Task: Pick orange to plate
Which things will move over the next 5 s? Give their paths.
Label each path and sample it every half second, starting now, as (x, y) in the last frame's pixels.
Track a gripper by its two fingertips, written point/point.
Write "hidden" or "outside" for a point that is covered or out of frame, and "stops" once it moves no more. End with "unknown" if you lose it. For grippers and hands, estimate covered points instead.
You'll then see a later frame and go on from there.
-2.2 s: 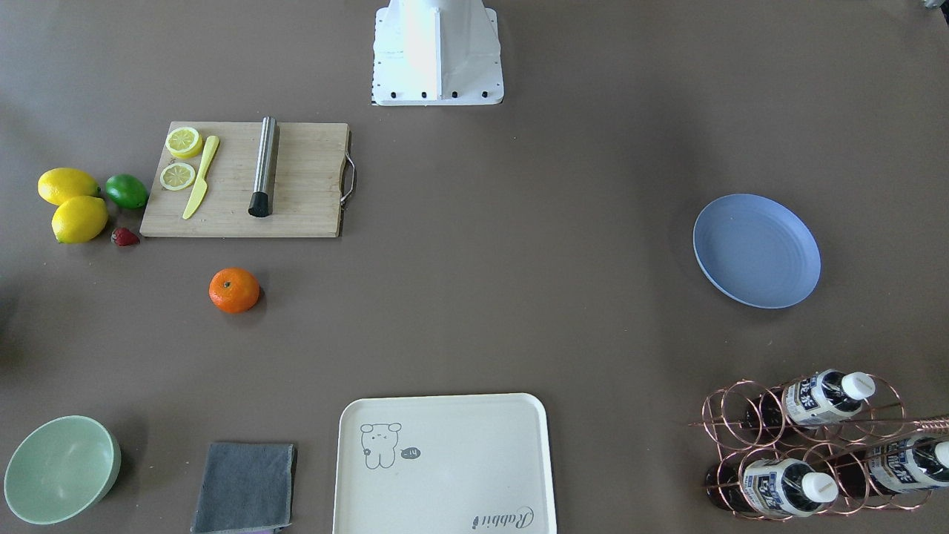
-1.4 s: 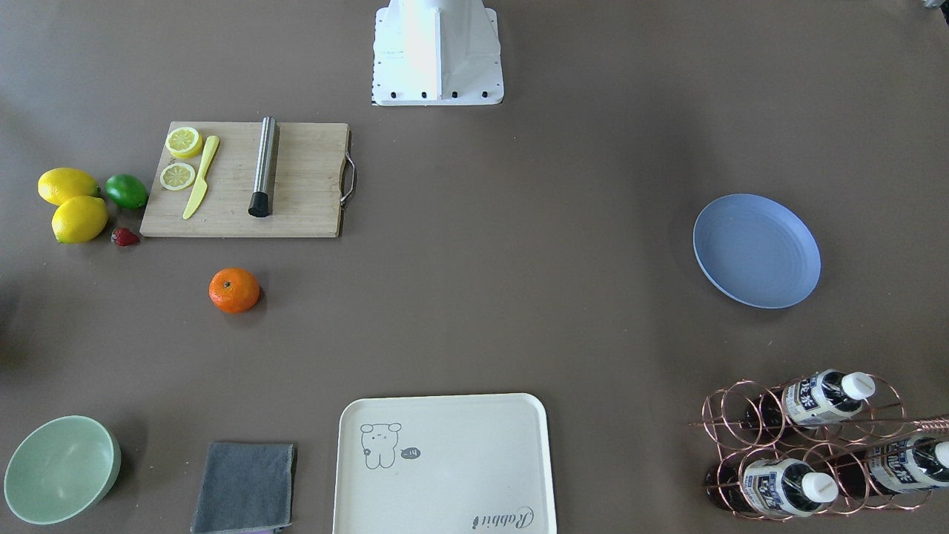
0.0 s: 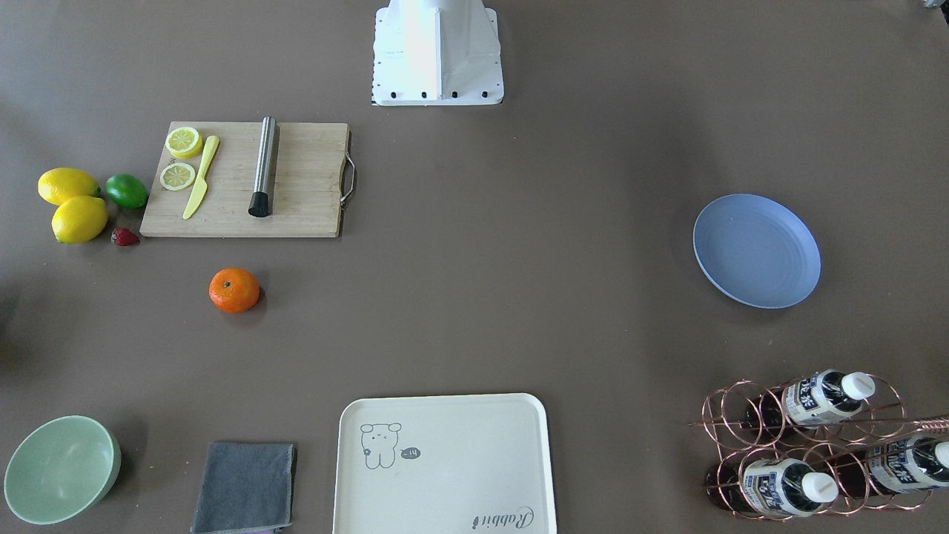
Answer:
blue plate: (756, 251) (756, 251) (756, 251) (756, 251) (756, 251) (756, 251) (756, 251) (756, 251) (756, 251) (755, 251) (735, 248)
robot's left gripper: outside outside outside outside outside outside (918, 251)/(870, 236) (855, 266)/(810, 252) (830, 268)/(787, 253) (817, 268)/(782, 256) (793, 267)/(788, 265)
robot's right gripper: outside outside outside outside outside outside outside outside outside (3, 256)/outside (5, 258)/outside

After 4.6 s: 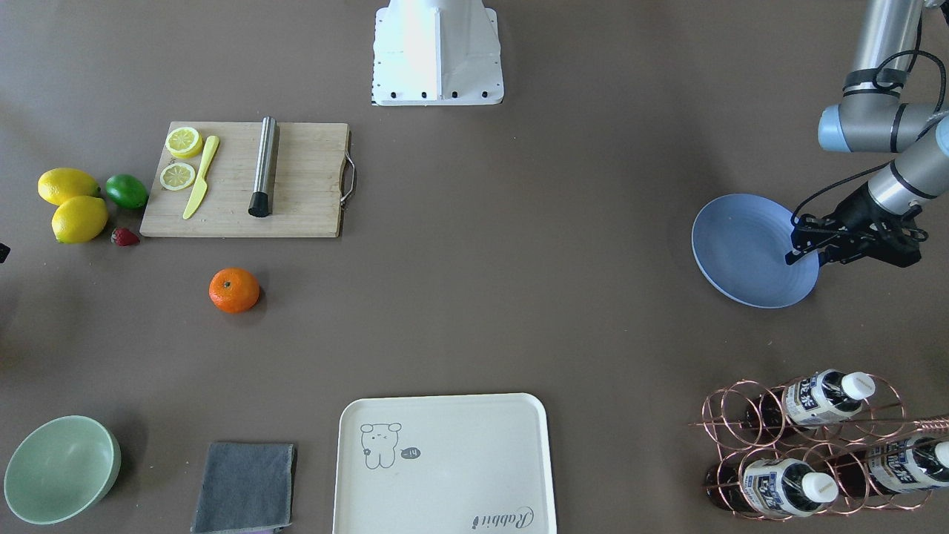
blue plate: (755, 251) (722, 247) (673, 247) (624, 246) (535, 254) (458, 259) (435, 251) (425, 251) stops
robot's left gripper: (809, 268)/(785, 260) (793, 268)/(789, 266) (793, 271)/(791, 270) (700, 257)/(698, 257) (573, 246)/(571, 246) (514, 250)/(512, 250) (482, 237)/(480, 237) (486, 236)/(481, 237) (515, 237)/(479, 239) (571, 255)/(527, 249) (673, 276)/(620, 265)
robot's right gripper: (4, 257)/outside (6, 259)/outside (27, 266)/outside (76, 279)/(13, 280) (150, 287)/(90, 286) (192, 291)/(132, 289) (198, 294)/(139, 292) (205, 292)/(146, 290) (225, 290)/(168, 288) (248, 290)/(192, 289) (256, 294)/(201, 293)

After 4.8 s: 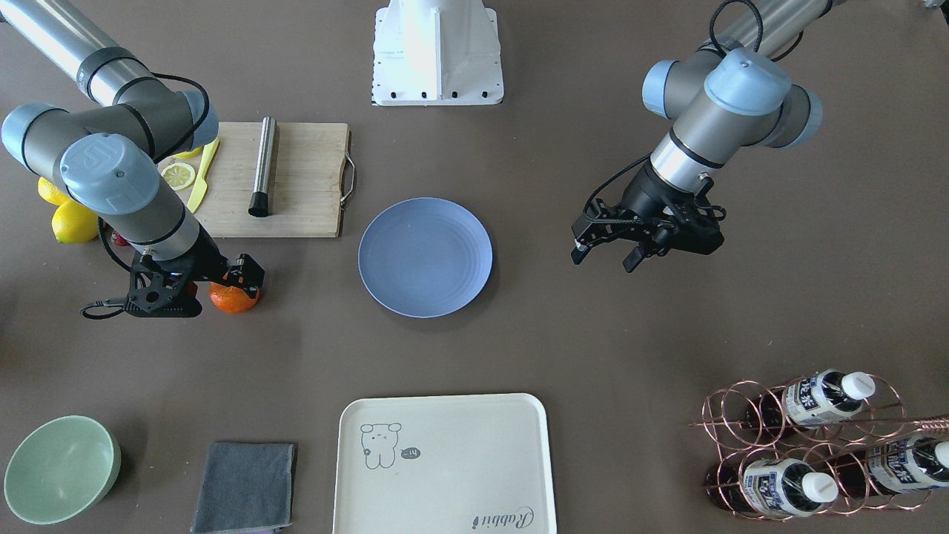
orange: (234, 289) (234, 288) (241, 280) (300, 255) (373, 231) (414, 236) (429, 252) stops
robot's left gripper: (625, 270)/(577, 262) (718, 270)/(663, 258) (787, 268)/(729, 252) (901, 267)/(836, 244) outside/(940, 224) outside outside outside outside outside outside
robot's right gripper: (253, 294)/(198, 294) (255, 292)/(204, 291) (264, 282)/(222, 283) (310, 244)/(266, 245) (396, 223)/(354, 226) (438, 236)/(397, 238) (452, 253)/(412, 256) (464, 253)/(412, 254) (440, 230)/(384, 227) (295, 217)/(230, 216) (55, 237)/outside

